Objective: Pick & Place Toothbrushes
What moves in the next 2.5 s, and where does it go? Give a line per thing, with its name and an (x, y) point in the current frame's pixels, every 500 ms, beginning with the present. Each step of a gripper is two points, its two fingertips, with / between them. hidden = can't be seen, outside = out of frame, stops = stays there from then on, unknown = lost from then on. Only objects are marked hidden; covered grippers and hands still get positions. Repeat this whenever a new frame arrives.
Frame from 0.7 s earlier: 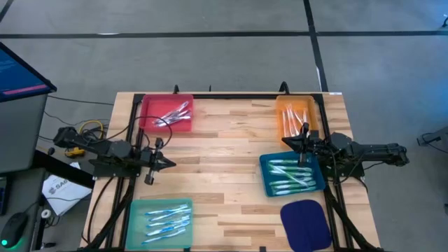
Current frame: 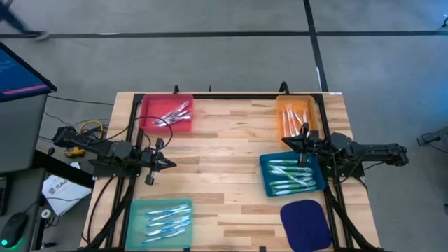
robot's left gripper: (177, 166)/(177, 166) (178, 160)/(178, 160) (179, 150)/(179, 151) stops

